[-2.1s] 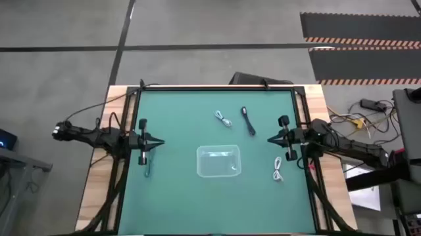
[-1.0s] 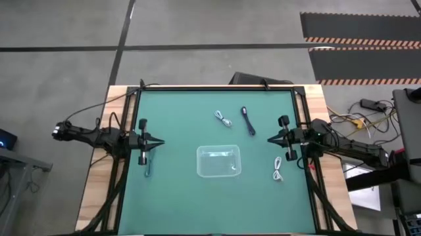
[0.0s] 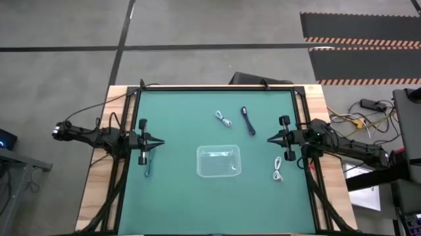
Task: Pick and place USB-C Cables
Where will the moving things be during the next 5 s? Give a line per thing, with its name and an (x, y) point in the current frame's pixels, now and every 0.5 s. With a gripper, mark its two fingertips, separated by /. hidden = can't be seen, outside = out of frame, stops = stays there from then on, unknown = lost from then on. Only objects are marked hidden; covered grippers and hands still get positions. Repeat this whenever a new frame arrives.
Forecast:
left gripper: (164, 141)/(164, 142) (164, 141)/(164, 142) (162, 138)/(162, 140) (156, 132)/(156, 134) (155, 127)/(155, 129) (163, 122)/(163, 124) (169, 130)/(169, 131) (166, 141)/(161, 141) (160, 152)/(151, 152) (156, 159)/(144, 157) (156, 159)/(144, 157)
right gripper: (266, 140)/(267, 141) (266, 140)/(267, 141) (270, 137)/(271, 139) (283, 131)/(283, 132) (292, 127)/(292, 128) stops

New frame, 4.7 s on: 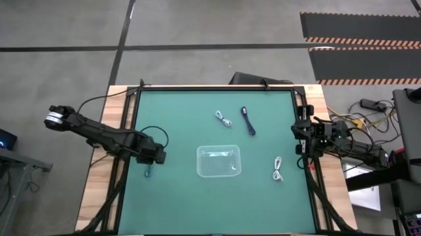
teal coiled cable: (150, 161) (150, 161) (150, 161) (150, 161) (149, 160) (151, 159) (158, 159) (170, 159) (184, 160) (200, 160) (212, 157)
left gripper: (156, 159)/(144, 157) (156, 159)/(144, 157) (156, 160)/(145, 157) (154, 160)/(146, 158) (152, 160)/(148, 158) (153, 159)/(150, 157) (161, 159)/(157, 157) (172, 159)/(169, 157) (186, 160)/(183, 158) (202, 161)/(199, 158) (213, 159)/(212, 156)

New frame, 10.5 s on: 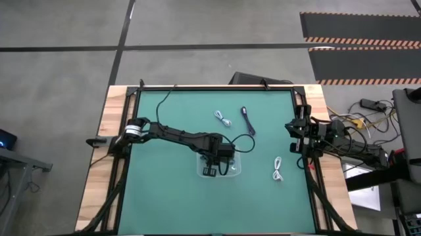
left gripper: (217, 163)/(218, 157) (217, 164)/(218, 157) (217, 164)/(218, 156) (218, 160)/(219, 152) (217, 154)/(218, 147) (209, 145)/(210, 141) (197, 134)/(197, 130) (188, 127)/(187, 123) (182, 123)/(180, 119) stops
right gripper: (285, 125)/(285, 127) (285, 125)/(285, 127) (285, 125)/(285, 127) (283, 121)/(283, 123) (279, 117)/(279, 118) (275, 114)/(275, 116) (264, 111)/(264, 112) (249, 108)/(249, 109) (234, 108)/(233, 110) (226, 108)/(224, 112) (225, 108)/(220, 114)

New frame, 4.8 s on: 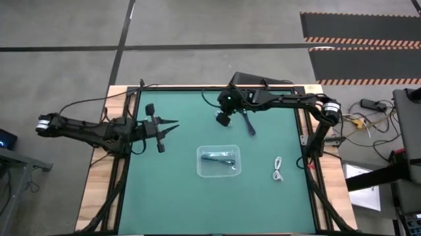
right gripper: (224, 108)/(220, 113) (226, 109)/(220, 116) (226, 111)/(220, 118) (226, 113)/(221, 119) (226, 114)/(221, 121) (226, 115)/(221, 121) (225, 116)/(222, 121) (225, 117)/(222, 121) (225, 117)/(222, 120) (224, 117)/(222, 119) (222, 113)/(220, 116)

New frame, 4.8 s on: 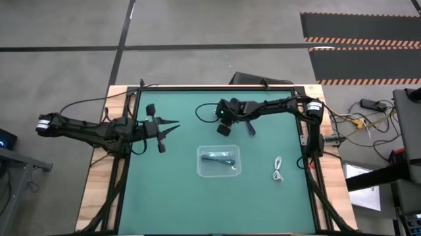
pale blue coiled cable: (221, 117) (219, 113) (216, 119) (215, 132) (216, 148) (217, 164) (221, 172) (220, 171) (218, 169) (218, 168) (216, 167)
right gripper: (222, 116)/(220, 119) (220, 112)/(218, 114) (217, 118)/(216, 120) (216, 130)/(215, 134) (217, 146)/(217, 150) (218, 163)/(218, 166) (221, 170)/(222, 173) (220, 169)/(221, 173) (219, 167)/(220, 171) (218, 166)/(219, 169) (217, 165)/(218, 168)

